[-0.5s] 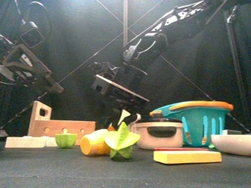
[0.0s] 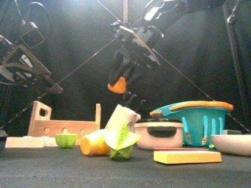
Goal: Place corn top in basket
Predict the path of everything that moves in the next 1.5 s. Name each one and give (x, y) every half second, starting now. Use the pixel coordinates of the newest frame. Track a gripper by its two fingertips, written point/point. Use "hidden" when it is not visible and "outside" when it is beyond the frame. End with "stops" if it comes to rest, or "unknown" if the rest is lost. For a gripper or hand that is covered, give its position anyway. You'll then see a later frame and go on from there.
orange toy corn top: (118, 86) (157, 88) hidden hidden
right gripper: (111, 84)/(125, 85) (152, 87)/(163, 87) (170, 110)/(180, 109) (175, 128)/(186, 128)

